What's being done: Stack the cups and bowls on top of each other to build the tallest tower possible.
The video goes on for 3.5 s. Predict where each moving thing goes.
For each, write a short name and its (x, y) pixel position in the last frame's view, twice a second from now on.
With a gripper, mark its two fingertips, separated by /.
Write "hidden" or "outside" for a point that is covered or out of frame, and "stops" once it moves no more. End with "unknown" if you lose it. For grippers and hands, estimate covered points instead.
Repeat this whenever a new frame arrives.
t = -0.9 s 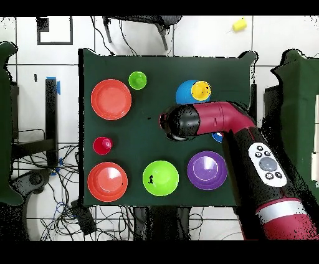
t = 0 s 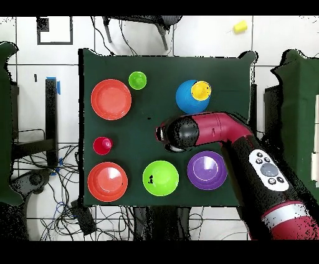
gripper: (165, 135)/(175, 134) (164, 145)/(174, 144) (163, 146)/(173, 144) (162, 145)/(171, 143) (163, 145)/(173, 143) (165, 148)/(175, 146) (166, 153)/(176, 150) (163, 156)/(172, 153)

